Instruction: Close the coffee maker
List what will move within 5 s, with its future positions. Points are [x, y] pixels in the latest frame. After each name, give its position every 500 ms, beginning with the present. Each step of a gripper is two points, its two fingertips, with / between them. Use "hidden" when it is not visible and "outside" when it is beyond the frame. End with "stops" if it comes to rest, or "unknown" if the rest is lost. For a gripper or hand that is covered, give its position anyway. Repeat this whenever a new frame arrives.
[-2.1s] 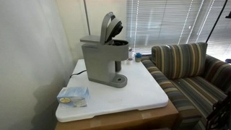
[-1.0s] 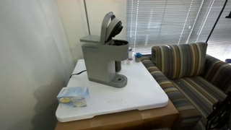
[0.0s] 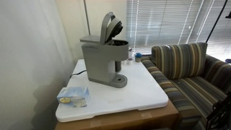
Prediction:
gripper: outside outside outside outside outside outside [103, 5]/[98, 3] [106, 9]/[106, 9] [107, 15]/[107, 15] [102, 8]/[102, 8] [106, 13]/[106, 13]

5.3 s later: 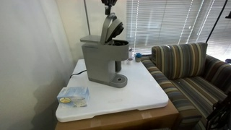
grey coffee maker lid: [112, 28] [113, 30] [114, 31] [114, 31] [114, 31] [114, 31] [115, 33] [116, 38] stops
gripper: [107, 15]/[107, 15] [122, 18]/[122, 18] [128, 15]/[128, 15] [118, 7]/[118, 7] [115, 14]/[114, 14] [117, 18]/[117, 18] [120, 21]/[120, 21] [125, 29]/[125, 29] [124, 27]/[124, 27] [124, 27]/[124, 27] [124, 30]/[124, 30]

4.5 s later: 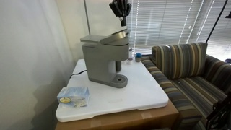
gripper: [124, 27]/[124, 27] [124, 29]/[124, 29] [125, 31]/[125, 31] [125, 30]/[125, 30] [127, 28]/[127, 28] [128, 32]/[128, 32] [127, 38]/[127, 38] [125, 41]/[125, 41] [125, 40]/[125, 40] [124, 31]/[124, 31] [127, 24]/[127, 24]

